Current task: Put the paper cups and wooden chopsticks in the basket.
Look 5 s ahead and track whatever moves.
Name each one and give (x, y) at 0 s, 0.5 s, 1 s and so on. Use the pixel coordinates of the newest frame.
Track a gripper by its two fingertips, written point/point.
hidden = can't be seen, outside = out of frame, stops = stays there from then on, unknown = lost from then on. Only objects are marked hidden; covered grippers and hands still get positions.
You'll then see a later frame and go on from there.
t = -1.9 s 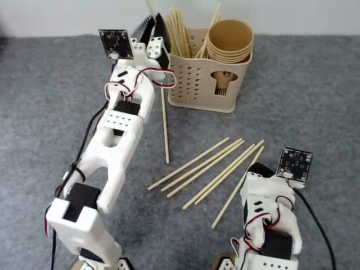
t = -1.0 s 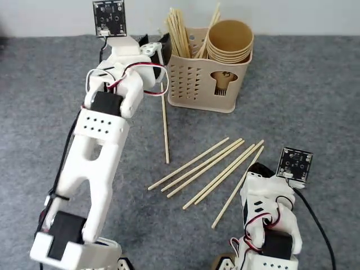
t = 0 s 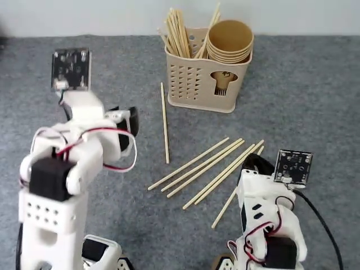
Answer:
wooden chopstick: (238, 187) (238, 187) (238, 187) (238, 187) (238, 187) (233, 185) (229, 175) (233, 128) (231, 39) (217, 25) (196, 52)
wooden chopstick: (229, 172) (229, 172) (229, 172) (229, 172) (230, 173) (228, 178) (223, 184) stops
left gripper: (118, 107)/(135, 107) (119, 137)/(129, 136) (122, 160)/(127, 159) (126, 171)/(130, 170) (127, 171)/(131, 170) (127, 169)/(131, 168) (127, 169)/(131, 168) (124, 168)/(128, 168) (119, 167)/(123, 167) stops
right gripper: (248, 156)/(253, 154) (244, 156)/(252, 156) (242, 152)/(255, 157) (243, 148)/(260, 157) (242, 150)/(259, 159) (241, 154)/(254, 160) (243, 145)/(249, 148) (241, 100)/(247, 102) (238, 19)/(245, 19) (223, 0)/(234, 0) (216, 0)/(235, 0)

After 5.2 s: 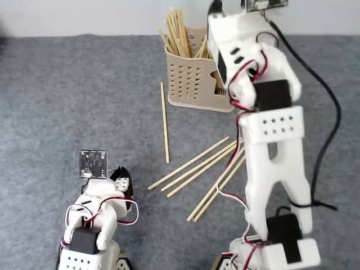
wooden chopstick: (217, 183) (217, 183) (217, 183) (217, 183) (217, 183) (218, 183) (226, 184) (225, 126) (224, 68) (222, 13) (201, 11)
wooden chopstick: (223, 184) (223, 184) (223, 184) (223, 184) (223, 184) (223, 184) (227, 185) (226, 127) (224, 69) (222, 15) (202, 12)
right gripper: (217, 0)/(240, 0) (228, 75)/(250, 76) (229, 129)/(249, 133) (228, 153)/(247, 157) (229, 159)/(247, 163) (233, 160)/(246, 165) (232, 155)/(238, 157) (231, 100)/(238, 101) (230, 44)/(237, 45) (227, 0)/(234, 0) (205, 0)/(213, 0)

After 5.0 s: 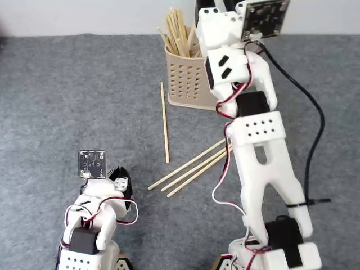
wooden chopstick: (201, 11) hidden hidden (197, 73) (197, 73) (197, 73) (197, 73) (197, 73) (197, 73) hidden hidden
wooden chopstick: (202, 12) (190, 61) (190, 66) (190, 70) (190, 70) (190, 70) (190, 70) (190, 70) (190, 70) (190, 70) hidden
wooden chopstick: (206, 169) (206, 169) (206, 169) (206, 169) (206, 169) (206, 169) (210, 177) (212, 165) (218, 84) (213, 29) hidden
right gripper: (205, 0)/(213, 0) (193, 0)/(214, 0) (202, 59)/(222, 59) (210, 113)/(229, 113) (218, 139)/(235, 140) (217, 151)/(233, 154) (218, 153)/(225, 155) (222, 136)/(228, 137) (223, 58)/(229, 59) (203, 0)/(210, 0) (182, 5)/(195, 4)

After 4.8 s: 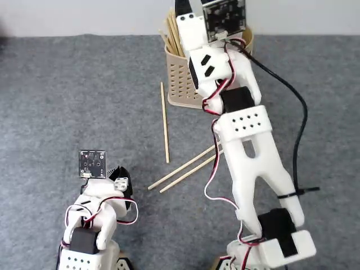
wooden chopstick: (200, 166) (200, 166) (200, 166) (200, 166) (200, 166) (200, 166) (200, 166) (199, 165) (199, 165) (200, 167) (202, 176)
wooden chopstick: (188, 163) (188, 163) (188, 163) (188, 163) (188, 163) (189, 162) (190, 160) (190, 159) (190, 160) (191, 164) (198, 175)
right gripper: (181, 0)/(188, 0) (184, 13)/(204, 9) (207, 87)/(226, 87) (212, 128)/(229, 130) (210, 146)/(227, 148) (210, 148)/(226, 151) (210, 147)/(225, 152) (209, 144)/(224, 150) (208, 145)/(223, 151) (208, 149)/(223, 154) (209, 156)/(219, 159)

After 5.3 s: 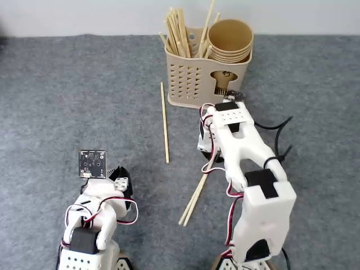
wooden chopstick: (203, 182) (205, 157) (206, 92) (200, 30) (195, 29) (193, 54) (193, 67) stops
wooden chopstick: (201, 182) (203, 155) (203, 90) (196, 29) (194, 29) (196, 55) (200, 69) stops
right gripper: (210, 160)/(217, 162) (211, 127)/(218, 128) (206, 61)/(215, 61) (195, 5)/(206, 5) (186, 3)/(197, 1) (181, 23)/(192, 19) (174, 67)/(187, 64) (162, 123)/(174, 119) (161, 133)/(172, 129) (162, 134)/(170, 132) (163, 136)/(168, 134)

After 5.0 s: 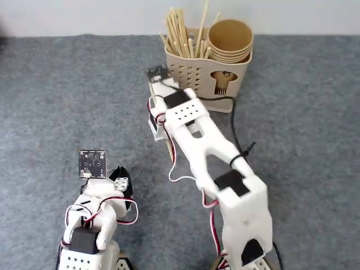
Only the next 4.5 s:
wooden chopstick: (199, 39) (200, 39) (201, 39) (200, 39) (200, 39) (192, 39) (189, 39) stops
wooden chopstick: (200, 69) (200, 69) hidden hidden hidden hidden hidden hidden hidden (192, 67)
wooden chopstick: (161, 122) (154, 83) (167, 46) (183, 27) (183, 31) (186, 63) (188, 68) stops
right gripper: (163, 136)/(168, 134) (153, 89)/(159, 87) (161, 31)/(168, 29) (177, 3)/(184, 1) (172, 5)/(178, 3) (179, 19)/(196, 11) (188, 29)/(193, 27) (199, 84)/(203, 82) (209, 140)/(214, 138) (215, 173)/(220, 171)

